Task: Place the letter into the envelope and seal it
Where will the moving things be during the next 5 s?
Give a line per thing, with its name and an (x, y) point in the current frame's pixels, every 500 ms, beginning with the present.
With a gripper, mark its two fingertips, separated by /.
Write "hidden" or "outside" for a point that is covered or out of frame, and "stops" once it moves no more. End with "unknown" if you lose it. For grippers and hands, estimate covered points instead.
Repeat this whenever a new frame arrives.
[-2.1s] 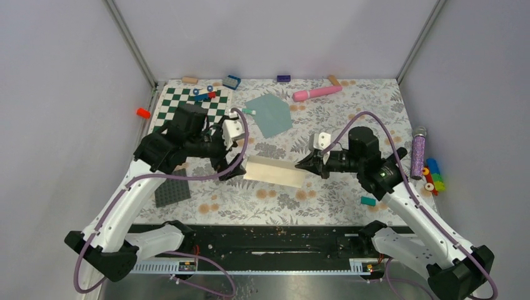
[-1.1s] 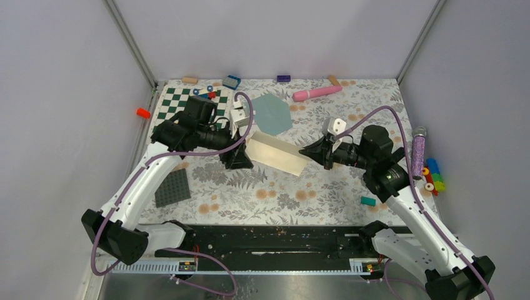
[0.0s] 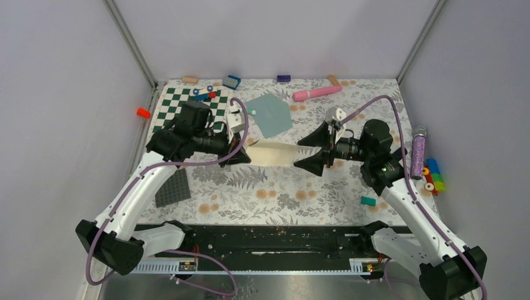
cream folded letter: (277, 153) (273, 155) (270, 156) (269, 157) (272, 159) (272, 160) (275, 165) (282, 180) (282, 180) (280, 179) (278, 174)
robot's left gripper: (251, 160)/(251, 160) (252, 166)/(252, 166) (251, 164)/(251, 164) (249, 163)/(249, 163) (249, 162)/(249, 163) (249, 161)/(249, 161) (252, 165)/(252, 165) (256, 173)/(256, 173) stops
robot's right gripper: (294, 162)/(298, 142) (293, 146)/(295, 134) (292, 154)/(292, 145) (290, 148)/(290, 141) (294, 143)/(293, 140) (286, 166)/(286, 162) (284, 165)/(285, 158) (284, 172)/(285, 157) (282, 178)/(281, 159) (280, 183)/(278, 167) (280, 184)/(278, 171)

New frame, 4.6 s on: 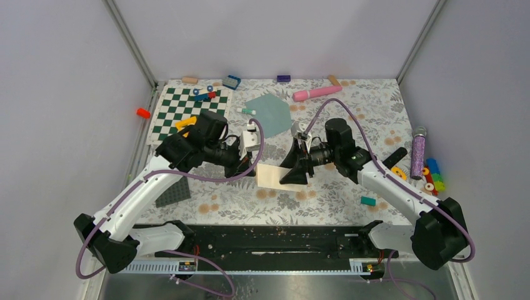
cream folded letter: (280, 178) (277, 173) (277, 161) (275, 159) (272, 160) (274, 154) (282, 146) (286, 142) (285, 143) (282, 150) (280, 152)
robot's left gripper: (256, 174)/(256, 174) (255, 171)/(255, 171) (253, 158)/(253, 159) (254, 157)/(254, 157) (256, 162)/(256, 162) (251, 154)/(260, 169) (234, 127)/(245, 146) (257, 138)/(264, 154) (269, 144)/(273, 156) (272, 146)/(274, 153) (273, 149)/(273, 150)
robot's right gripper: (280, 181)/(278, 169) (281, 183)/(279, 172) (287, 182)/(287, 156) (285, 165)/(293, 140) (281, 155)/(288, 139) (282, 151)/(282, 151) (293, 138)/(293, 138) (284, 140)/(284, 140) (283, 144)/(283, 144) (278, 151)/(278, 151) (275, 155)/(275, 155)

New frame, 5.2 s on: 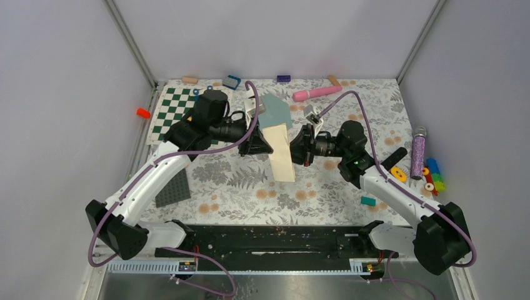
cream folded letter: (279, 152) (277, 150) (279, 154) (282, 160) (284, 165) (288, 160) (289, 155) (290, 156) (286, 171) (285, 178) (285, 177)
robot's left gripper: (273, 149)/(273, 149) (272, 148)/(272, 148) (273, 153)/(273, 153) (280, 161)/(280, 162) (279, 162)/(280, 167) (274, 151)/(278, 168) (281, 149)/(284, 157) (283, 156)/(284, 156) (279, 178)/(279, 178) stops
robot's right gripper: (275, 155)/(275, 155) (287, 155)/(289, 139) (293, 149)/(296, 130) (286, 154)/(286, 139) (283, 154)/(283, 154) (294, 138)/(294, 138) (293, 138)/(293, 138) (293, 145)/(292, 136) (291, 158)/(290, 143) (287, 163)/(286, 155) (285, 160)/(285, 159)

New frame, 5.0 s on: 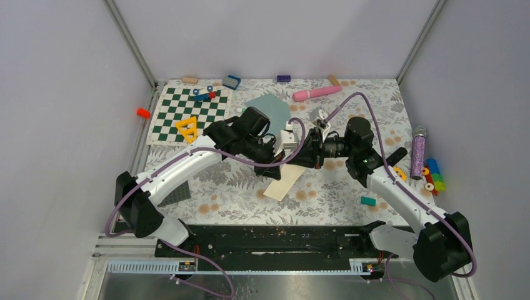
cream folded letter: (285, 177) (286, 176) (286, 176) (286, 175) (287, 172) (290, 168) (294, 162) (296, 161) (298, 159) (296, 157) (294, 156)
robot's left gripper: (281, 178)/(281, 178) (280, 172)/(281, 180) (288, 163)/(288, 167) (291, 165)/(291, 167) (287, 169)/(288, 174) (285, 174)/(285, 174) (283, 174)/(283, 174) (280, 175)/(280, 176) (278, 176)/(278, 179) (281, 158)/(283, 169) (286, 162)/(286, 163)
robot's right gripper: (285, 160)/(285, 160) (286, 159)/(286, 159) (286, 160)/(286, 160) (288, 157)/(288, 157) (292, 149)/(292, 149) (296, 144)/(296, 144) (301, 140)/(301, 140) (303, 138)/(303, 138) stops

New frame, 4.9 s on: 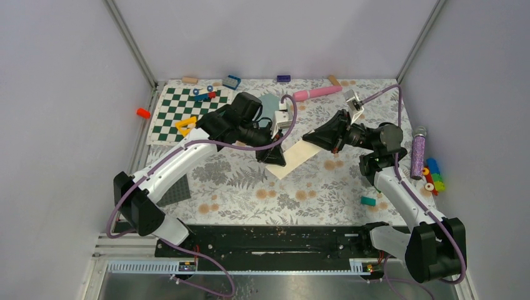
cream folded letter: (294, 156) (295, 155) (293, 161) (293, 165) (293, 165) (290, 159) (280, 143) (289, 124) (292, 123) (299, 121) (306, 120)
robot's left gripper: (286, 162)/(286, 164) (286, 164)/(286, 164) (285, 170)/(285, 170) (285, 171)/(285, 171) (281, 175)/(281, 176) (279, 176)/(279, 176) (271, 155)/(271, 155) (283, 136)/(283, 136) (287, 137)/(287, 137) (290, 138)/(290, 138) (291, 141)/(291, 141)
robot's right gripper: (303, 136)/(303, 136) (302, 145)/(302, 130) (296, 159)/(297, 137) (294, 150)/(294, 147) (301, 144)/(301, 144) (308, 142)/(310, 133) (312, 137)/(317, 121) (308, 132)/(310, 121) (298, 137)/(300, 125) (295, 136)/(297, 127) (297, 129)/(297, 129)

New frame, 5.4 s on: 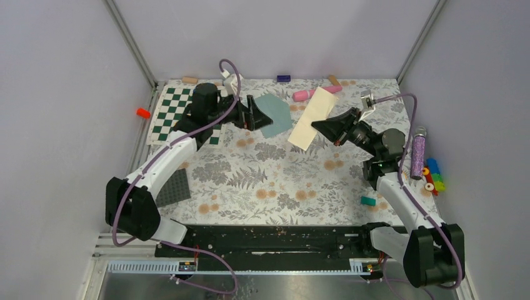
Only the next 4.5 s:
cream folded letter: (313, 119) (321, 117) (321, 117) (322, 117) (323, 118) stops
white and green glue stick: hidden (246, 111) (246, 111) hidden hidden hidden hidden (234, 131) stops
robot's left gripper: (259, 116)/(273, 120) (241, 96)/(262, 102) (233, 100)/(252, 109) (231, 100)/(250, 109) (236, 94)/(250, 108) (233, 97)/(245, 113) (229, 101)/(244, 115) (232, 103)/(248, 116) (232, 105)/(249, 118) (237, 100)/(253, 114)
robot's right gripper: (312, 122)/(312, 122) (320, 120)/(320, 120) (321, 120)/(321, 120) (320, 121)/(320, 121) (322, 121)/(322, 121) stops

